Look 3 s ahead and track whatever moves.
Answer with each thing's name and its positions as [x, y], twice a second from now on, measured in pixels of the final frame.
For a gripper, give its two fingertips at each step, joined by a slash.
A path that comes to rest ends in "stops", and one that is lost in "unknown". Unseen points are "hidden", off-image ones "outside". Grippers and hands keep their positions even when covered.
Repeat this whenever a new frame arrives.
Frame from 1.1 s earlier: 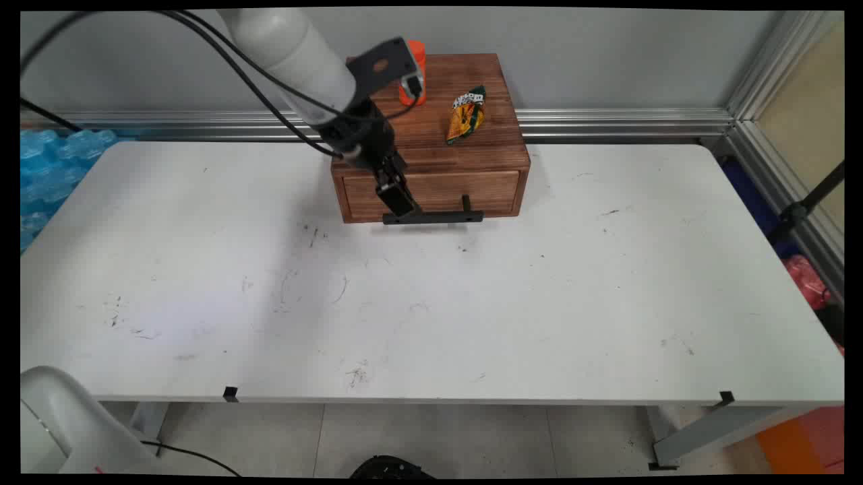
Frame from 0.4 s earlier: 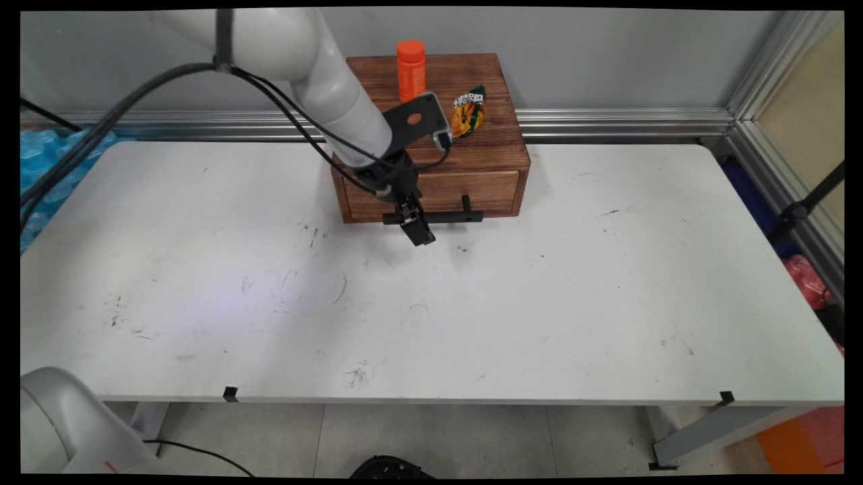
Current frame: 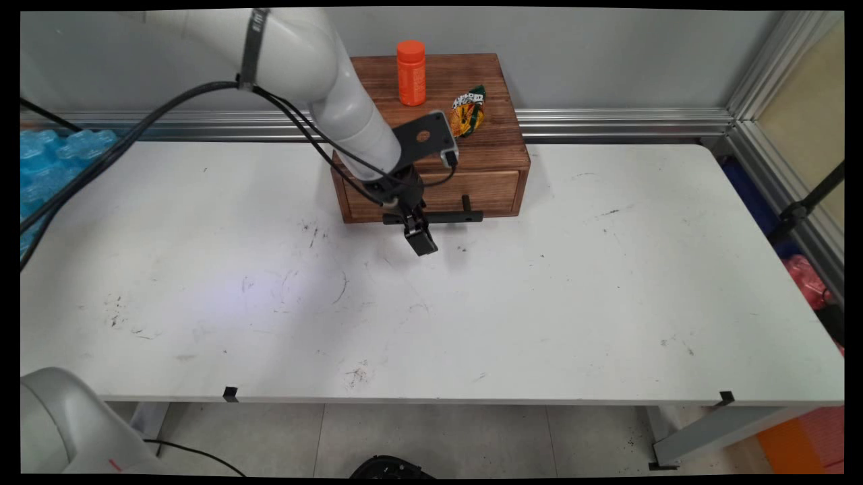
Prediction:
wooden drawer with black handle: [431, 197] [431, 197] [433, 200] [434, 207] [435, 219] [436, 232] [437, 243]
black robot gripper: [431, 247]/[423, 213] [434, 257]/[426, 217] [437, 271]/[427, 225] [437, 288]/[427, 238] [438, 315]/[429, 262] [441, 345]/[430, 288] [442, 370]/[431, 310]

